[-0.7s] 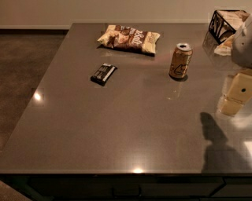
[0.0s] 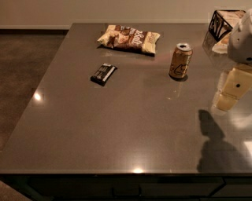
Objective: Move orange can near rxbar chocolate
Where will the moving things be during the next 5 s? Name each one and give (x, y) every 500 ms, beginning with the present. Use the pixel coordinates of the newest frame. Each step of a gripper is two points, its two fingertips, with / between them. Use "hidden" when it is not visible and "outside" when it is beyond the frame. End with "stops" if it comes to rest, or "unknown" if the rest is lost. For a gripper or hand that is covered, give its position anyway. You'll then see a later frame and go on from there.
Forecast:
orange can: (181, 61) (181, 61) (181, 61) (181, 61) (181, 61) (181, 61) (181, 61) (174, 60) (167, 59) (148, 59) (135, 59)
robot gripper: (217, 112)/(214, 49) (199, 93)/(214, 44) (183, 80)/(211, 41) (175, 72)/(207, 40) (170, 65)/(201, 40) (167, 61)/(194, 43) (167, 62)/(187, 46) (163, 61)/(177, 48) (159, 60)/(167, 50) (140, 59)/(149, 50) (126, 60)/(136, 50)

